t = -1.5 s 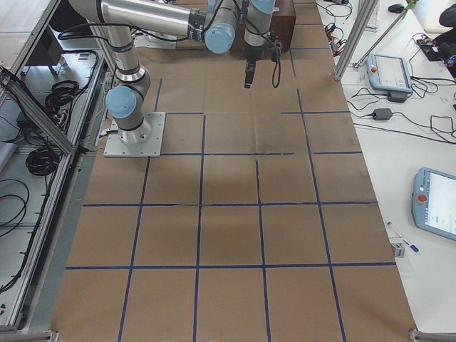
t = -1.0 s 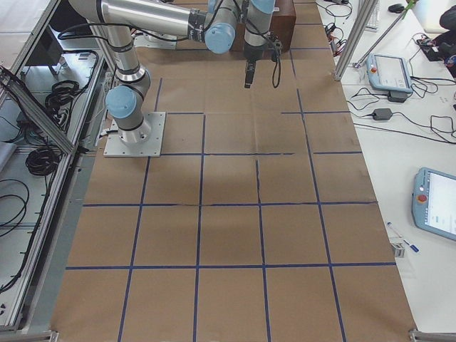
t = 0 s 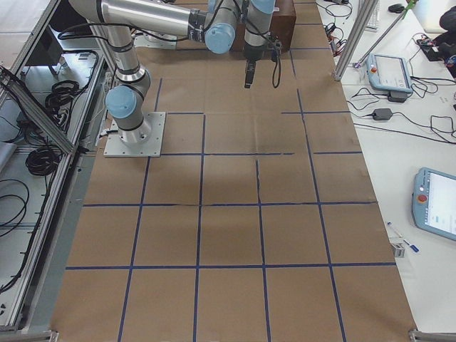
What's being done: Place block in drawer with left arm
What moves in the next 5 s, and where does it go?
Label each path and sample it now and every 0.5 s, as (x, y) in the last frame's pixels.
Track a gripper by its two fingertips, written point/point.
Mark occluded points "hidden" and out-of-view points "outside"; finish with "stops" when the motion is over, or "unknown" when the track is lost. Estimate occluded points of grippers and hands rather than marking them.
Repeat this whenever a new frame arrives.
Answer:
robot's left gripper: outside outside outside outside outside outside outside outside stops

